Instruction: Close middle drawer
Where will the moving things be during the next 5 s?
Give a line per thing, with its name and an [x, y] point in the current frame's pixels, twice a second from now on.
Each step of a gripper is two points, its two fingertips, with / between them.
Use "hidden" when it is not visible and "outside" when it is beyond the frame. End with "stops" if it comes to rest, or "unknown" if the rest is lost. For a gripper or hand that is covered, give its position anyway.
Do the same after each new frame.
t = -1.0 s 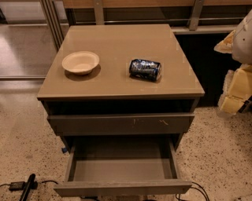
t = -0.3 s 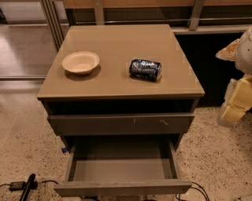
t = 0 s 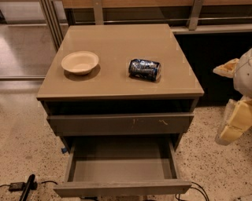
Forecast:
robot gripper: [214, 71]/[220, 142] [205, 104]/[207, 150] [193, 133]/[193, 146] [193, 137]/[194, 144] [193, 139]/[194, 144] [186, 149]/[188, 154] [179, 164]/[180, 169] [172, 175]/[173, 180] [168, 179]/[169, 184] [162, 185]/[163, 189] [157, 190]/[157, 193]

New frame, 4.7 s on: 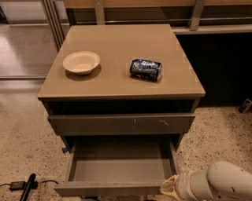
gray wooden drawer: [123, 166] [123, 166] [123, 166] [123, 166] [123, 166] [123, 163] [122, 156] [122, 152] [122, 149] [122, 146] [122, 145]
robot gripper: [160, 188]/[161, 191] [155, 191]/[155, 194] [152, 192]/[153, 196] [152, 191]/[151, 196] [151, 191]/[150, 197] [153, 184]/[150, 199] [153, 176]/[148, 199] [150, 172]/[145, 197] [145, 171]/[143, 182] [141, 167]/[141, 169] [141, 166]/[142, 168]

